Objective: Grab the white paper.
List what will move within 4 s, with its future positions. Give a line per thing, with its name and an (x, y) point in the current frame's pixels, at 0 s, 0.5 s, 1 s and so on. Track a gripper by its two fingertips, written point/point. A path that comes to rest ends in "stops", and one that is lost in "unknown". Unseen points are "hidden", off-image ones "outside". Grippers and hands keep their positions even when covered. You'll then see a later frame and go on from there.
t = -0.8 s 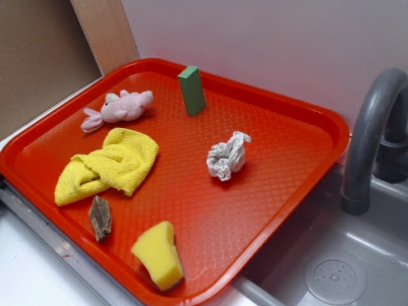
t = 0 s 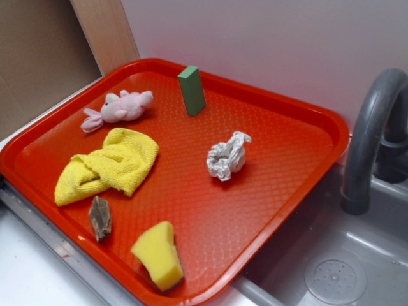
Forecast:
crumpled white paper: (228, 157) (228, 157) (228, 157) (228, 157) (229, 160) (230, 163) (233, 163) (207, 124) (122, 54)
robot's right gripper: outside outside/(65, 9) (162, 30)/(133, 64) (217, 80)/(173, 105) (250, 150)/(202, 167) (254, 165)/(212, 180) (247, 170)/(221, 179) (219, 139)/(204, 147) (138, 45)/(132, 55)

